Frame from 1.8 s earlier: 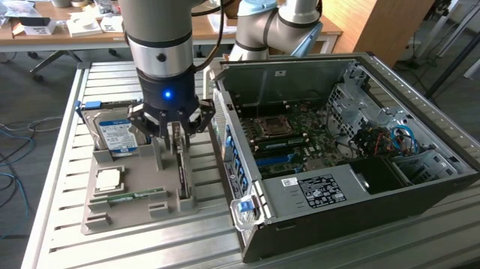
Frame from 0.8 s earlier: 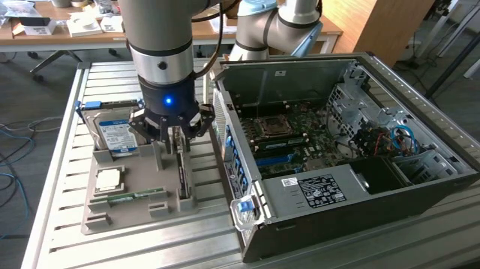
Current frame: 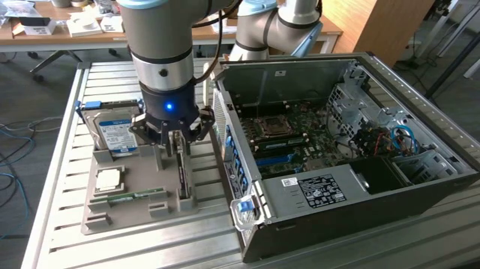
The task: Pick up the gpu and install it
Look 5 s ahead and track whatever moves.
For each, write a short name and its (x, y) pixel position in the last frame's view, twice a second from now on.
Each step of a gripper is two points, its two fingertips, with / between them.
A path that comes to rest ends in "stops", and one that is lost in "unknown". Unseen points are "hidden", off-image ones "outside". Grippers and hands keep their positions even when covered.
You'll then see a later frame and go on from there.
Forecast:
gripper: (185, 163)/(168, 165) (185, 166)/(169, 167) (185, 168)/(169, 170) (185, 169)/(169, 171) (186, 171)/(169, 173) (186, 173)/(170, 174) stops

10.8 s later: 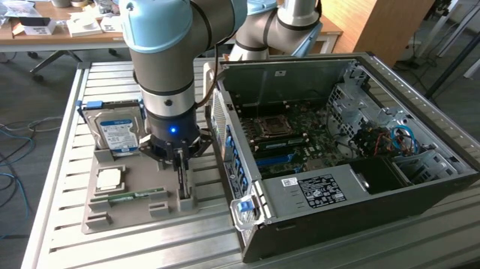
graphics card: (180, 167) (180, 167) (181, 166) (181, 165) (180, 163) (180, 162) (180, 161) (180, 160) stops
gripper: (182, 177)/(174, 178) (182, 177)/(174, 178) (182, 177)/(174, 178) (182, 174)/(174, 175) (182, 171)/(174, 173) (182, 170)/(174, 171) (182, 170)/(174, 171) (182, 168)/(173, 170) (182, 166)/(173, 167) stops

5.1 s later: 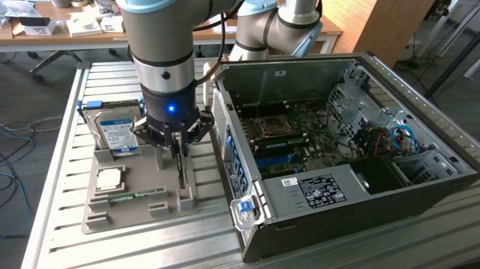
graphics card: (180, 156) (180, 156) (180, 155) (179, 153) (179, 152) (179, 151) (179, 149) (179, 146) (179, 144) (179, 142) (179, 140)
gripper: (181, 164)/(173, 165) (181, 164)/(173, 165) (181, 164)/(173, 165) (181, 161)/(172, 162) (181, 159)/(172, 160) (181, 158)/(172, 159) (181, 157)/(172, 159) (181, 154)/(172, 155) (180, 151)/(171, 152) stops

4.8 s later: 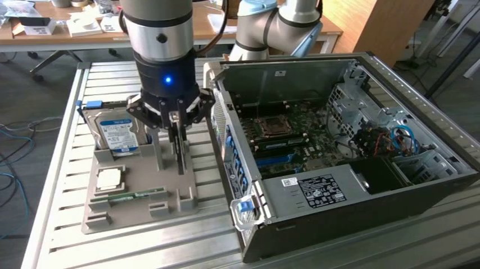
graphics card: (179, 140) (179, 140) (179, 139) (179, 138) (178, 136) (178, 131) (177, 126) (177, 122) (177, 120) (177, 116) (177, 110)
gripper: (180, 149)/(171, 150) (180, 148)/(171, 149) (180, 147)/(171, 148) (180, 147)/(171, 148) (180, 144)/(171, 145) (180, 139)/(170, 140) (180, 134)/(170, 135) (180, 131)/(170, 133) (180, 130)/(170, 131) (180, 126)/(170, 127) (180, 120)/(170, 121)

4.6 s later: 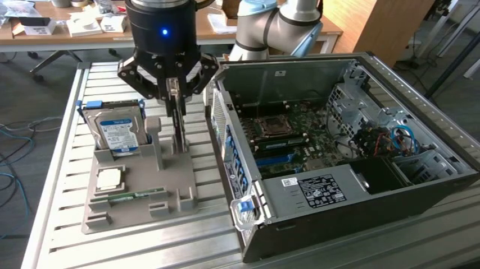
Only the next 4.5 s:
graphics card: (177, 115) (177, 109) (177, 104) (177, 100) (177, 98) (176, 96) (176, 92) (175, 85) (175, 80) (175, 76)
gripper: (180, 124)/(170, 125) (180, 119)/(170, 120) (180, 115)/(170, 116) (180, 113)/(169, 114) (180, 111)/(169, 112) (180, 111)/(169, 112) (180, 106)/(169, 107) (179, 100)/(168, 101) (179, 95)/(168, 96) (179, 91)/(168, 92)

